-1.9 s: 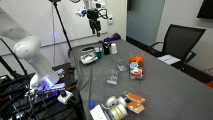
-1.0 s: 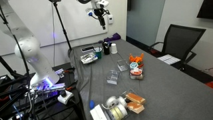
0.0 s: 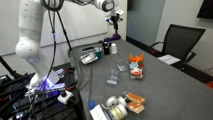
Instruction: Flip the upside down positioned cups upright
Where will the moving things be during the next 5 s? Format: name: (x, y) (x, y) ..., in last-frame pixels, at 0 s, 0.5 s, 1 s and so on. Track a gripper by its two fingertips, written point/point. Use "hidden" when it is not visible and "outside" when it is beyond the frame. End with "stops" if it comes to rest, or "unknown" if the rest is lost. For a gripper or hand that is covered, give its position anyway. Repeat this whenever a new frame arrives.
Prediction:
gripper: (117, 33)/(115, 29) (117, 32)/(115, 29) (115, 36)/(114, 32) (115, 40)/(114, 37) (114, 44)/(113, 41) (115, 46)/(114, 43) (113, 46)/(112, 43) (113, 47)/(112, 44) (113, 47)/(112, 44) (114, 48)/(113, 45) (114, 48)/(113, 46)

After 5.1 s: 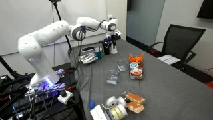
white paper cup: (114, 49) (116, 48) (115, 48) (115, 48) (114, 48) (112, 52) (109, 56) (105, 58) (103, 62) (107, 63) (109, 63)
gripper: (114, 48)/(113, 46) (116, 47)/(115, 45) (118, 46)/(117, 45) (118, 45)/(116, 44) (116, 46)/(114, 46) (114, 50)/(111, 49) (112, 54)/(109, 53) (107, 56)/(105, 57) (104, 59)/(102, 60) (107, 59)/(104, 59) (110, 58)/(106, 57)

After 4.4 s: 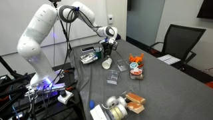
gripper: (107, 59)/(104, 59) (110, 58)/(105, 57) (113, 55)/(106, 54) (114, 52)/(107, 51) (114, 52)/(107, 51) (116, 56)/(109, 56) (115, 60)/(108, 59) (114, 62)/(107, 60) (115, 64)/(107, 63) (114, 65)/(108, 64) (113, 64)/(109, 64)

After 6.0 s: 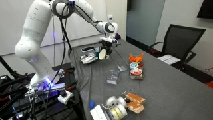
white paper cup: (103, 55) (103, 57) (102, 60) (101, 62) (101, 61) (102, 61) (103, 61) stops
gripper: (106, 58)/(102, 57) (104, 61)/(100, 59) (103, 63)/(99, 61) (101, 65)/(98, 63) (101, 65)/(98, 63) (104, 64)/(99, 61) (106, 63)/(100, 60) (108, 63)/(103, 60) (113, 62)/(108, 59) (119, 59)/(113, 57) (121, 56)/(114, 55)

